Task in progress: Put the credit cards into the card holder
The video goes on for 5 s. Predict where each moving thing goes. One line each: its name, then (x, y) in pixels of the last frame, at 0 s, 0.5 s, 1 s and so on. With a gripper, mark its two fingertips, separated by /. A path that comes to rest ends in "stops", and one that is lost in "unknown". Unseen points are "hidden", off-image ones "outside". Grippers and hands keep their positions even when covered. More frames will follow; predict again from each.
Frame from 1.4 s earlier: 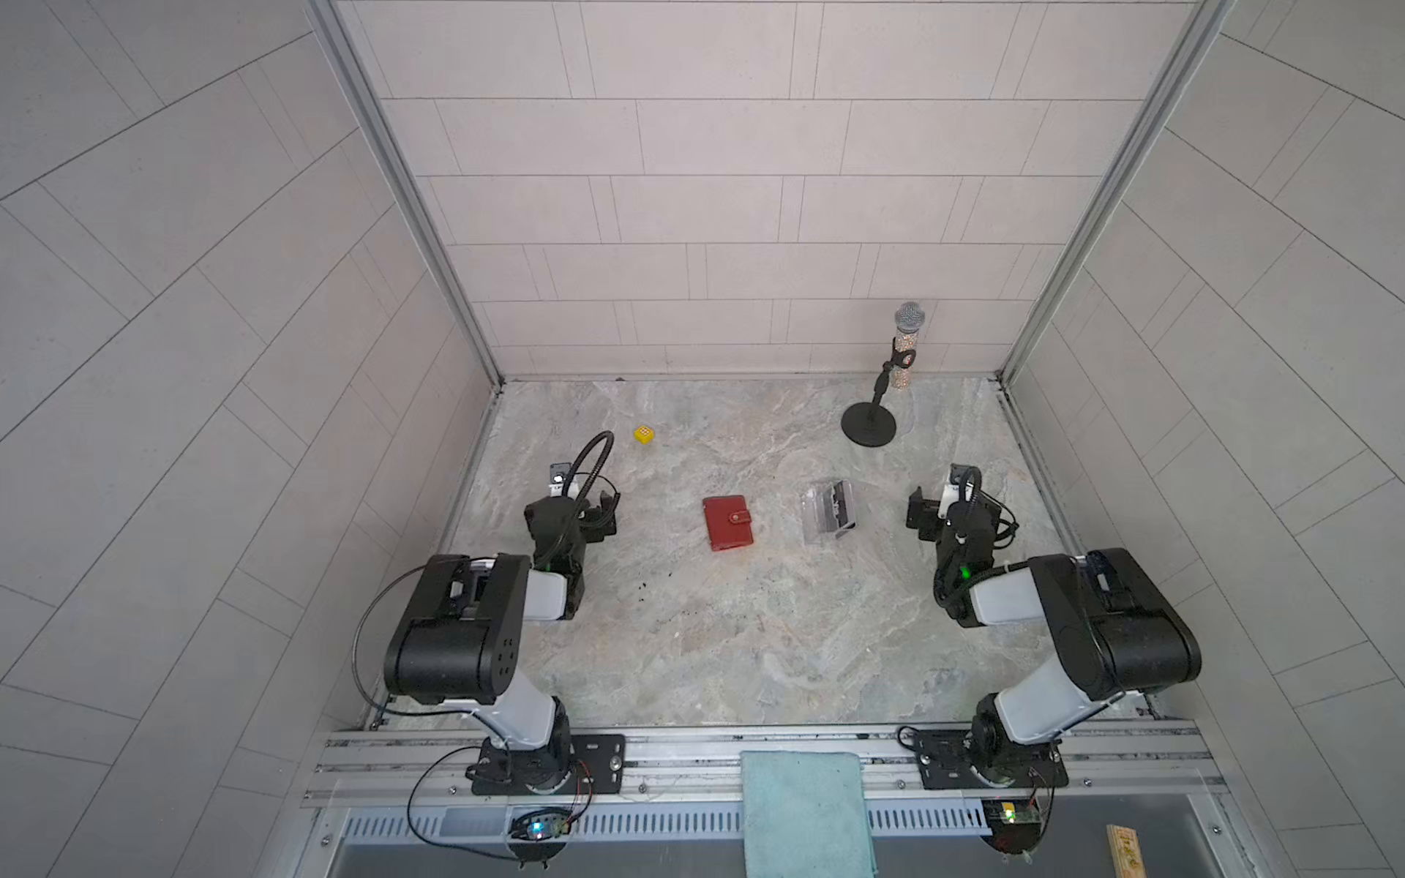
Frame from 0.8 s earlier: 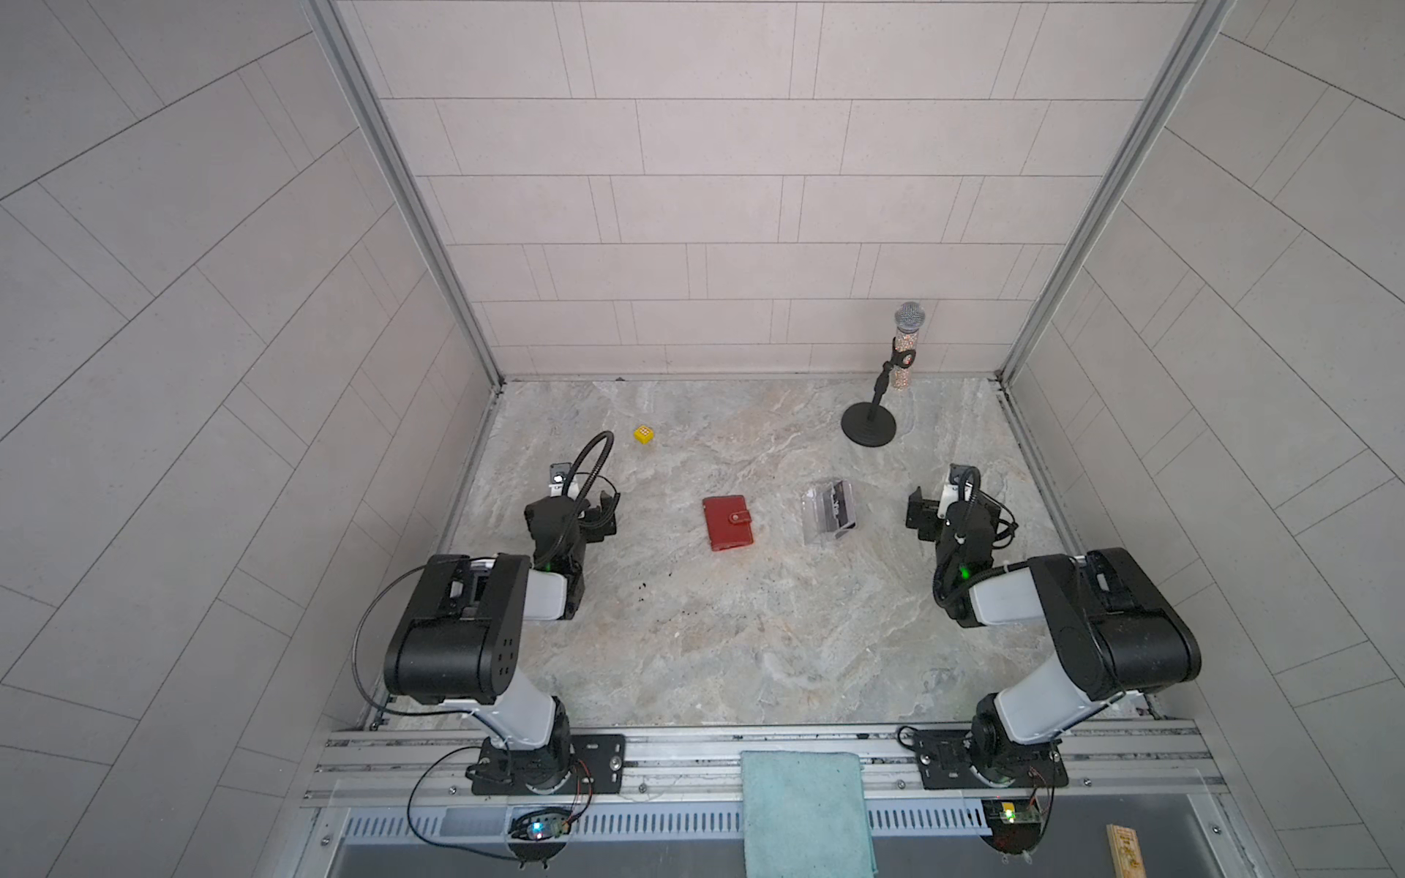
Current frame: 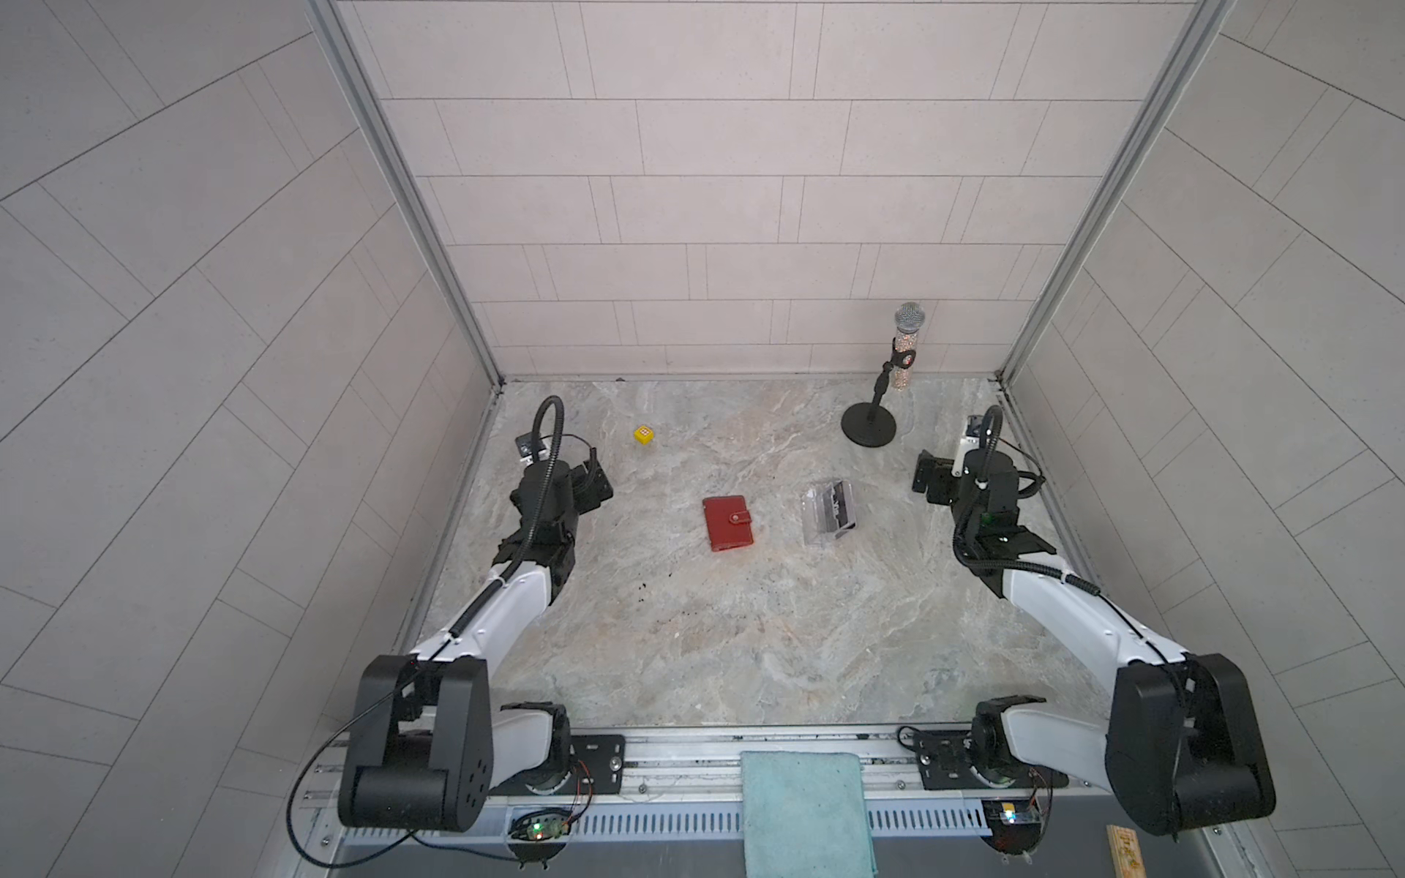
left gripper: (597, 450)/(586, 457) (640, 475)/(632, 476) (683, 500)/(677, 496) (718, 521)/(713, 512) (718, 525)/(714, 516) (720, 529)/(716, 521) (717, 538)/(715, 529) (716, 527)/(713, 520) stops
right gripper: (920, 454)/(931, 457) (852, 479)/(861, 477) (783, 503)/(791, 497) (730, 523)/(735, 514) (735, 526)/(735, 515) (737, 536)/(732, 522) (746, 541)/(740, 528) (755, 527)/(751, 514) (743, 518)/(740, 509) stops

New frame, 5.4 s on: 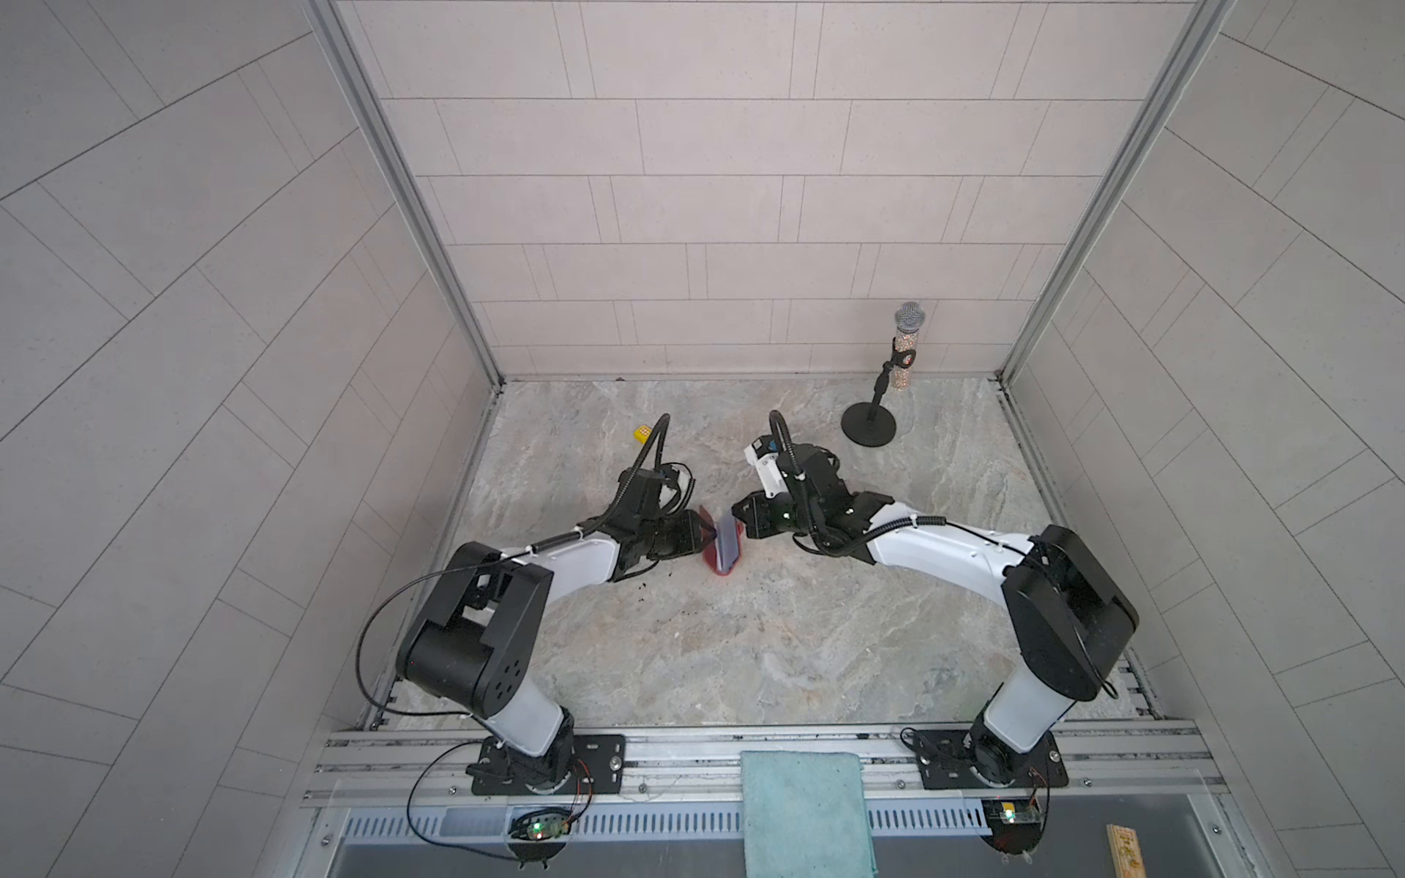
left gripper: (713, 536)/(711, 529) (689, 549)/(687, 542) (681, 552)/(681, 545) (693, 541)/(693, 533) (717, 541)/(717, 533) (730, 549)/(730, 541) stops
right gripper: (735, 516)/(733, 509) (755, 542)/(753, 533) (760, 548)/(759, 540) (762, 551)/(762, 542) (762, 551)/(762, 542) (761, 550)/(759, 541) (759, 549)/(757, 540) (758, 549)/(756, 540) (759, 549)/(757, 540) stops

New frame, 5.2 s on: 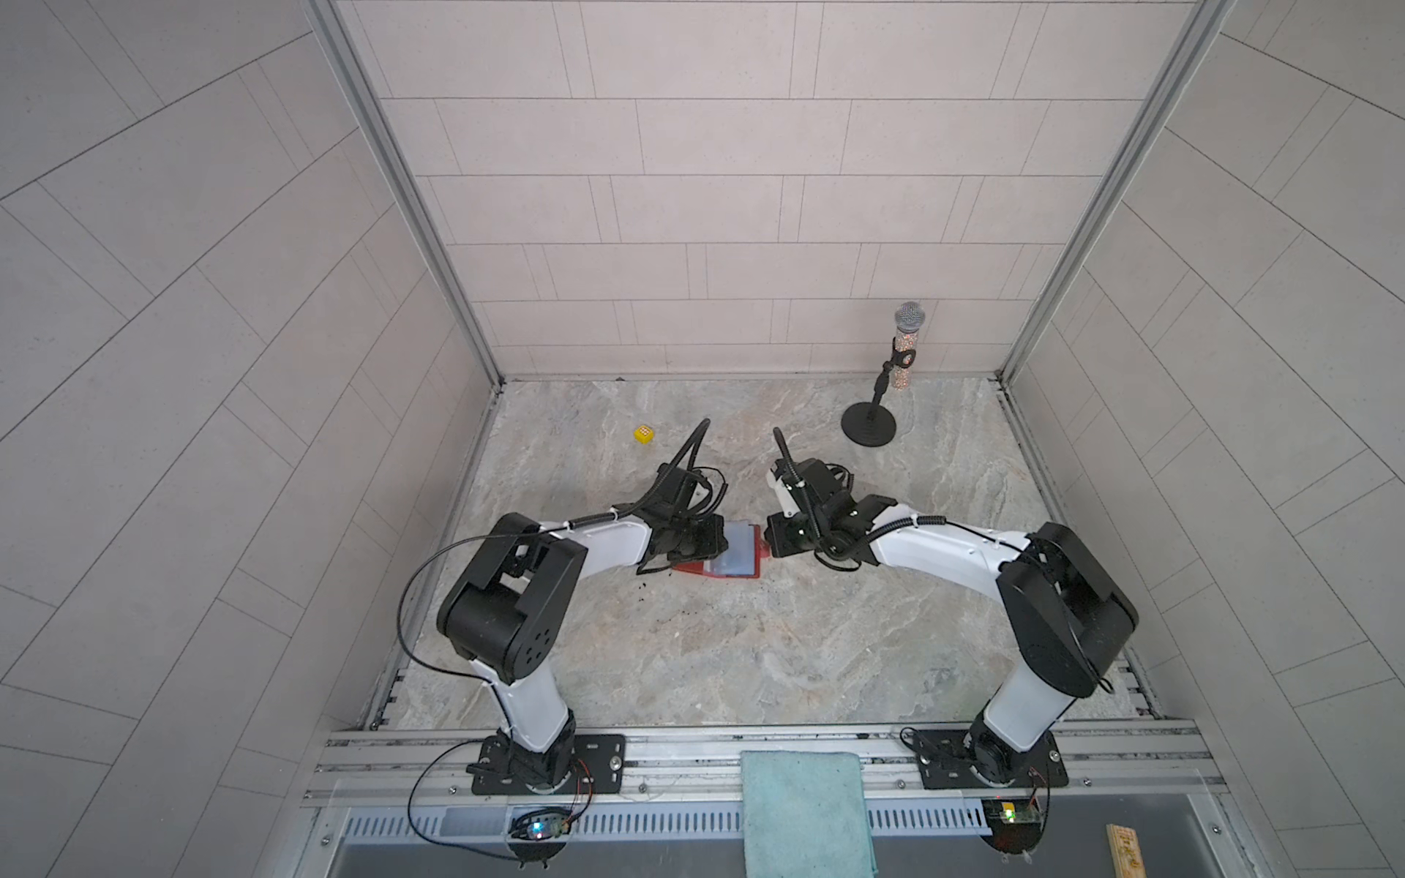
left gripper: (727, 549)/(727, 542) (727, 547)/(727, 540) (727, 547)/(727, 540) (719, 539)/(719, 531) (712, 537)/(712, 529) (706, 549)/(706, 542) (705, 552)/(705, 546) (714, 537)/(714, 530) (734, 524)/(734, 517) (776, 515)/(775, 507) (813, 507)/(811, 499)
right gripper: (768, 542)/(764, 533) (755, 555)/(751, 547) (751, 555)/(746, 547) (728, 551)/(725, 544) (715, 549)/(713, 543) (719, 550)/(717, 544) (726, 548)/(724, 541) (737, 538)/(735, 531) (760, 527)/(758, 520) (807, 515)/(805, 506) (847, 505)/(845, 494)

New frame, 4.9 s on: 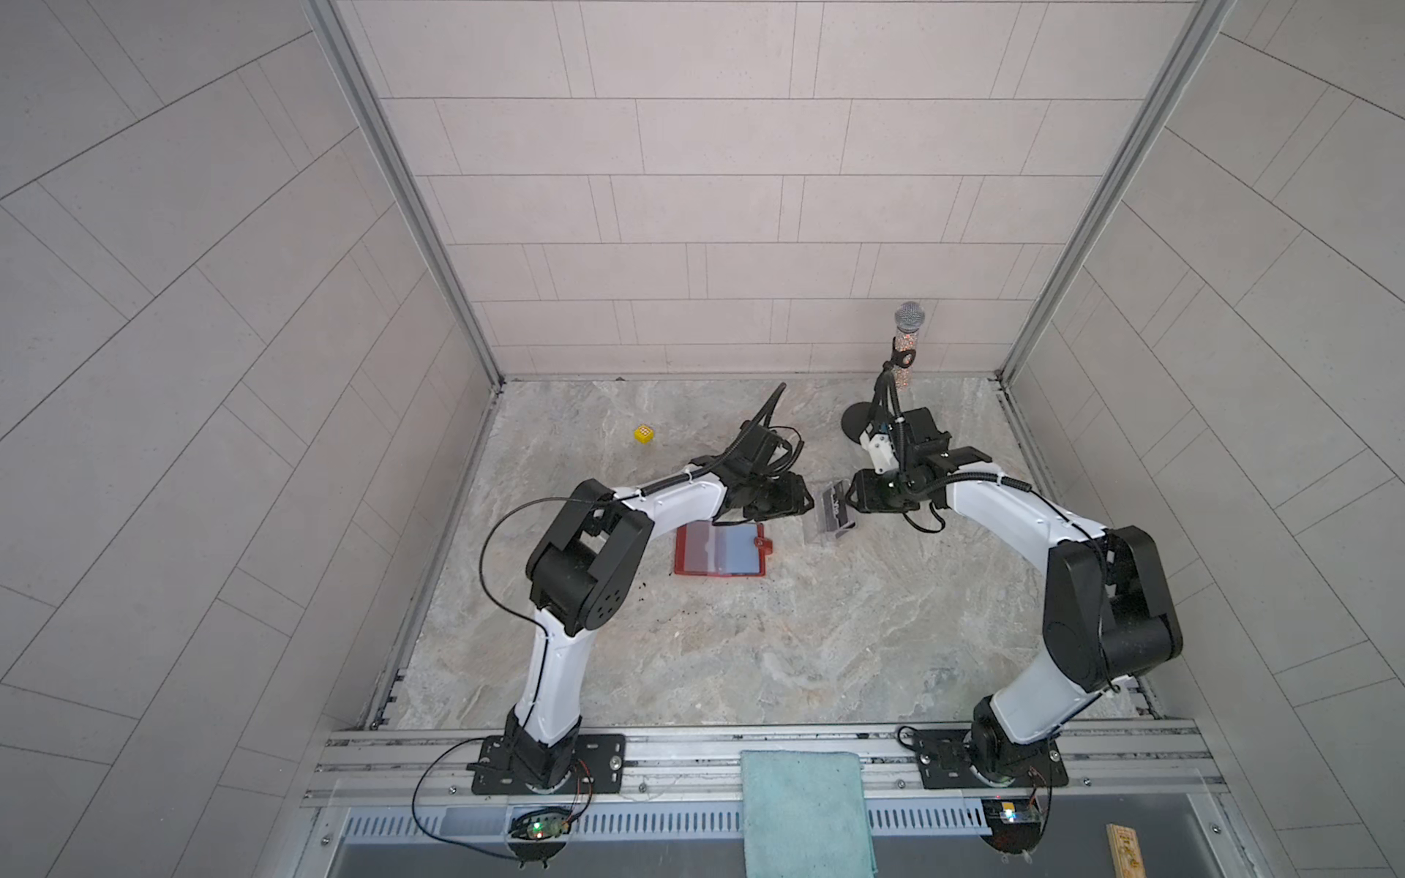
black credit card: (836, 507) (836, 507) (837, 507) (838, 507) (840, 507) (841, 507) (843, 507) (844, 500) (847, 491) (824, 502) (789, 523)
left gripper: (812, 507)/(810, 498) (817, 508)/(815, 501) (821, 509)/(819, 503) (821, 509)/(819, 503) (821, 509)/(819, 503) (821, 509)/(819, 503) (821, 509)/(819, 503) (823, 507)/(820, 500) (825, 503)/(823, 497) (800, 509)/(798, 502) (754, 526)/(753, 519)
right gripper: (847, 505)/(845, 494) (843, 506)/(842, 494) (839, 507)/(839, 494) (839, 505)/(840, 494) (839, 504)/(841, 493) (840, 502)/(842, 493) (841, 501)/(843, 492) (843, 494)/(845, 485) (847, 487)/(849, 478) (827, 498)/(828, 489) (792, 519)/(793, 511)

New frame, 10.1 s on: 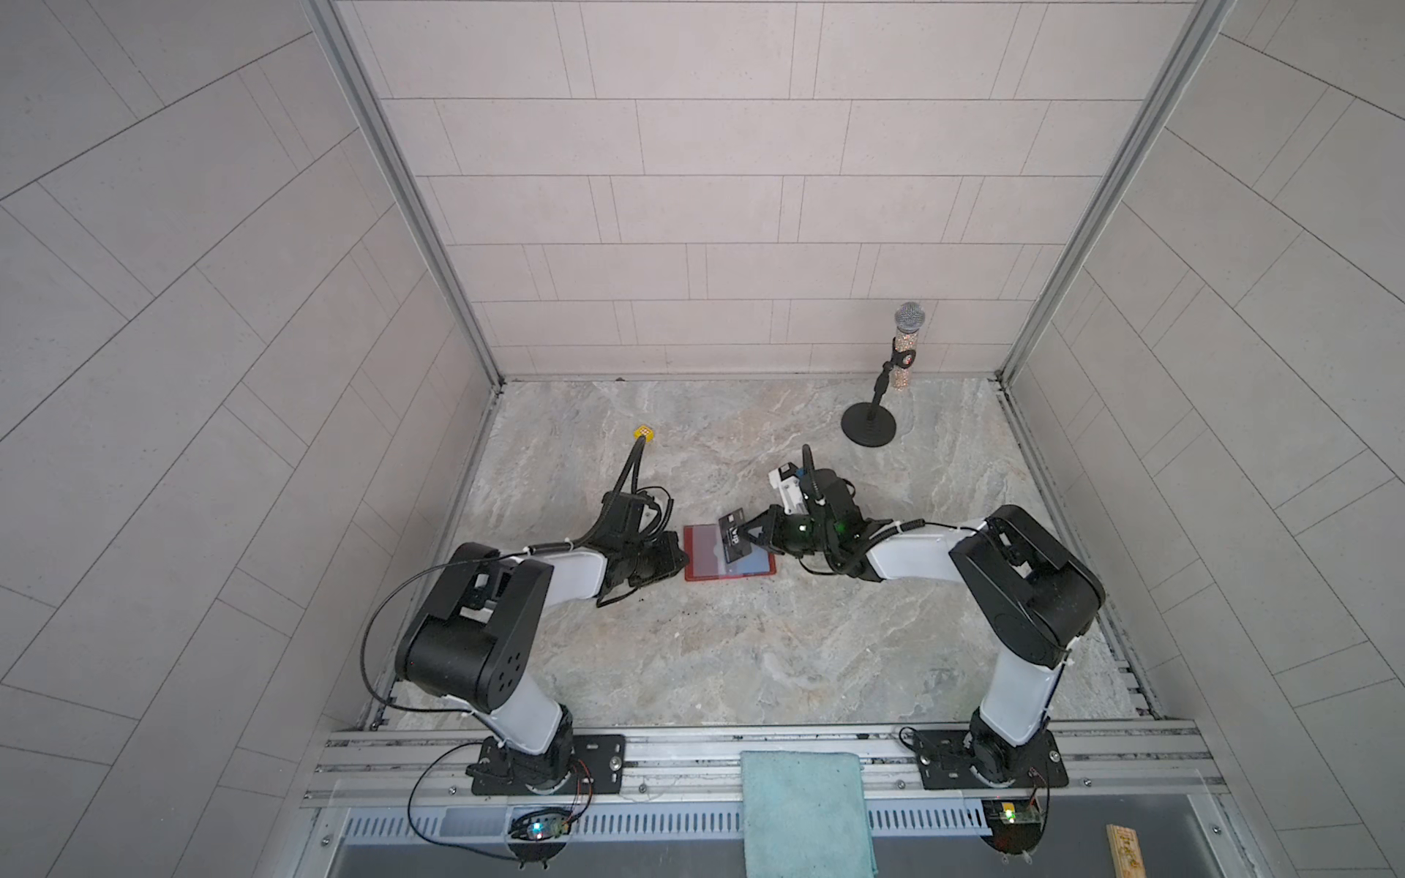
right gripper: (742, 531)/(742, 525) (744, 540)/(744, 534) (740, 544)/(740, 537) (738, 544)/(738, 538) (736, 543)/(736, 536) (732, 544)/(732, 537) (729, 548)/(729, 541) (727, 551)/(727, 540) (731, 552)/(730, 541) (737, 556)/(735, 546) (736, 563)/(734, 554)

